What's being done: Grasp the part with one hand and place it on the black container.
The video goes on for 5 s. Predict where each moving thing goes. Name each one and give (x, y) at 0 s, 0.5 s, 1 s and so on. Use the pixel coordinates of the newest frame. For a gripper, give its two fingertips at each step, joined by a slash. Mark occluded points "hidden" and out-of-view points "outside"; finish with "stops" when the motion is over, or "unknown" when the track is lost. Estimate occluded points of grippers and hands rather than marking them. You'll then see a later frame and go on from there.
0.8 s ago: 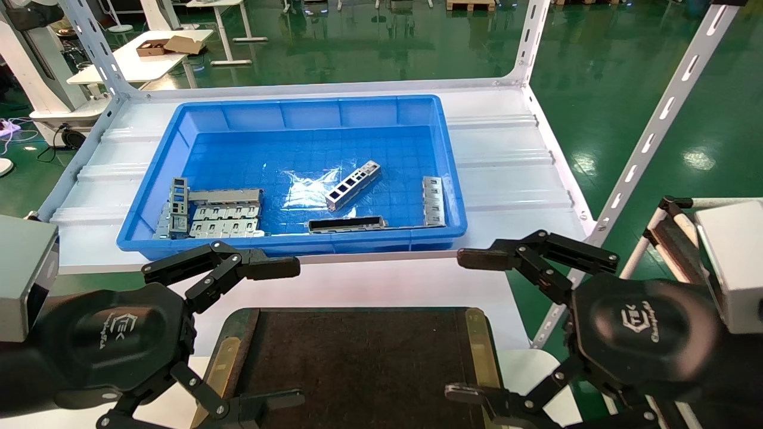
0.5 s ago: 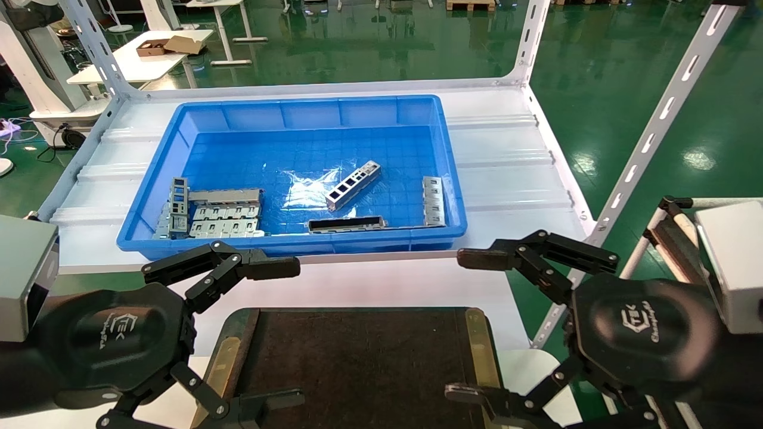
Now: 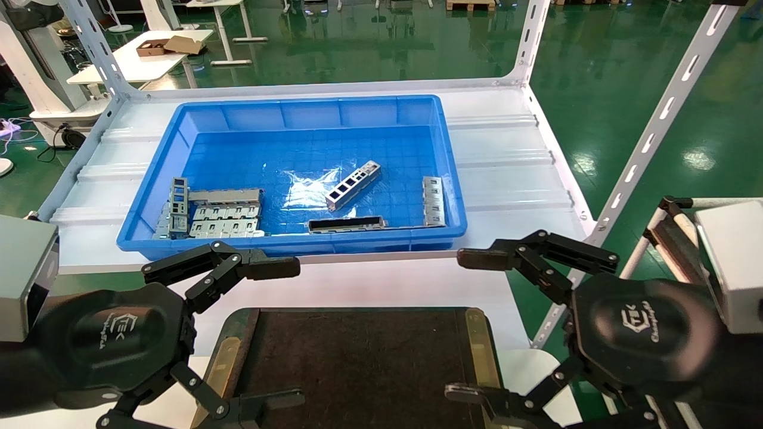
slotted silver metal part: (353, 186) (353, 186) (353, 186) (353, 186) (353, 186) (353, 186) (353, 186) (364, 181) (391, 175) (419, 235) (444, 386)
robot's left gripper: (286, 385)/(285, 280) (317, 319)/(304, 239) (356, 216)/(329, 170) (370, 181)/(339, 153) (365, 188)/(333, 164) (361, 195)/(333, 175) (358, 194)/(341, 182) (364, 176)/(357, 171) (386, 153)/(379, 148) (419, 245)/(414, 235) (425, 378)/(419, 368)
robot's right gripper: (458, 393)/(458, 257) (458, 393)/(458, 257) (458, 393)/(458, 257) (458, 393)/(458, 257) (458, 393)/(458, 257) (450, 381)/(451, 263) (437, 354)/(439, 282) (432, 327)/(432, 304) (431, 319)/(431, 312) stops

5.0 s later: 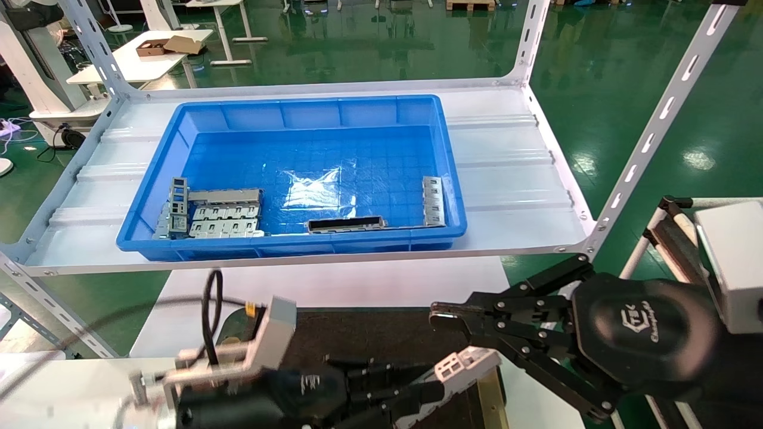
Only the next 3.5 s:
slotted silver metal part: (444, 386) (385, 378) (375, 355) (371, 348) (368, 354) stops
robot's left gripper: (425, 378)/(419, 368) (385, 376)/(377, 373) (375, 350)/(367, 350) (369, 350)/(362, 351) (366, 355)/(359, 356) (366, 361)/(359, 362) (374, 358)/(364, 360) (388, 359)/(366, 354)
robot's right gripper: (431, 319)/(431, 312) (431, 319)/(431, 312) (431, 319)/(431, 312) (431, 319)/(431, 312) (431, 319)/(431, 312) (431, 319)/(431, 312) (431, 325)/(432, 306) (436, 350)/(438, 285)

